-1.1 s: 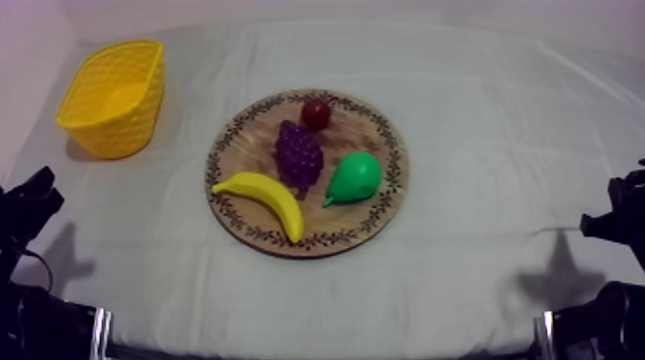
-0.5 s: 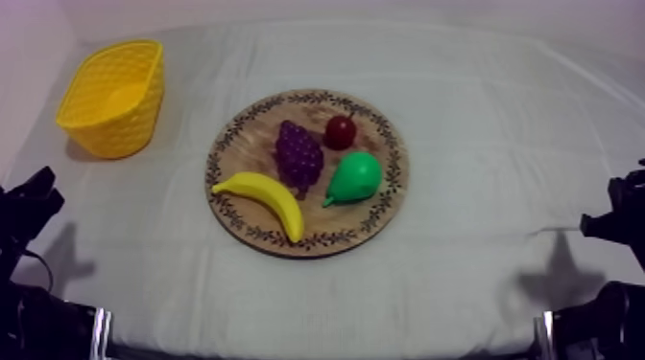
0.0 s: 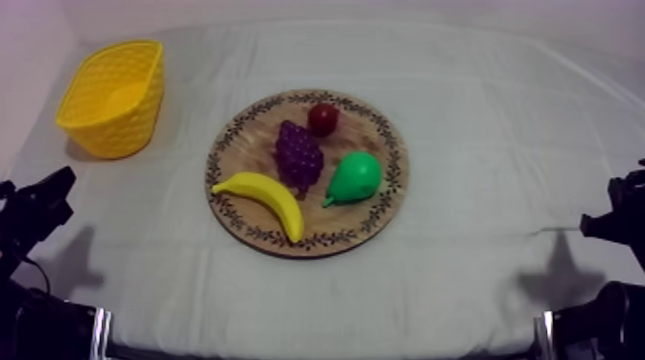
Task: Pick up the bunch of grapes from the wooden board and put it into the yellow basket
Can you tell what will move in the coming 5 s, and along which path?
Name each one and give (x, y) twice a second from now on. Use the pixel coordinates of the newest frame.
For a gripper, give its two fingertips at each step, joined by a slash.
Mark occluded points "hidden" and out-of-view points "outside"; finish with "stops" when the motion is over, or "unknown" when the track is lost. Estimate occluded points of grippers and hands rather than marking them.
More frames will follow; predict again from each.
purple bunch of grapes: (299, 157) (299, 157) (299, 157) (299, 157) (299, 157) (299, 157) (299, 157) (299, 157) (299, 158) (296, 150) (277, 94)
yellow banana: (268, 197) (268, 197) (268, 197) (268, 197) (268, 197) (268, 197) (268, 197) (268, 197) (265, 200) (254, 209) (254, 209)
robot's left gripper: (72, 182)/(72, 182) (83, 149)/(83, 149) (117, 99)/(117, 99) (210, 96)/(210, 96) (257, 105)/(277, 106) (245, 120)/(319, 130) (250, 136)/(317, 149) (260, 141)/(322, 155) (273, 147)/(324, 161) (271, 138)/(315, 151) (250, 80)/(300, 89)

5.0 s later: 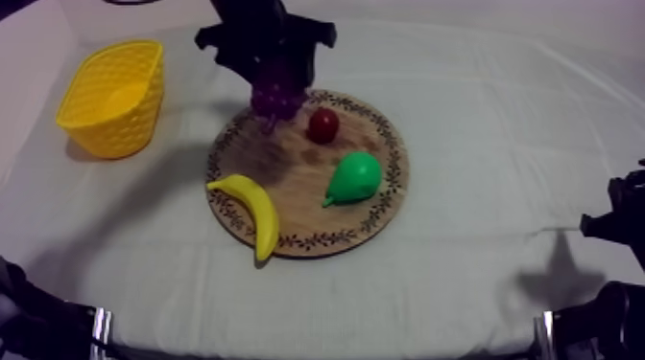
purple bunch of grapes: (277, 94) (190, 57) (107, 43) (85, 54) (98, 77) (115, 96) (124, 101) stops
robot's left gripper: (250, 80)/(300, 89) (167, 45)/(213, 46) (76, 42)/(116, 34) (66, 53)/(104, 45) (83, 81)/(120, 73) (83, 93)/(132, 83) (71, 86)/(119, 75) (54, 60)/(87, 53) (52, 79)/(58, 78) (60, 131)/(60, 131) (75, 184)/(75, 184)

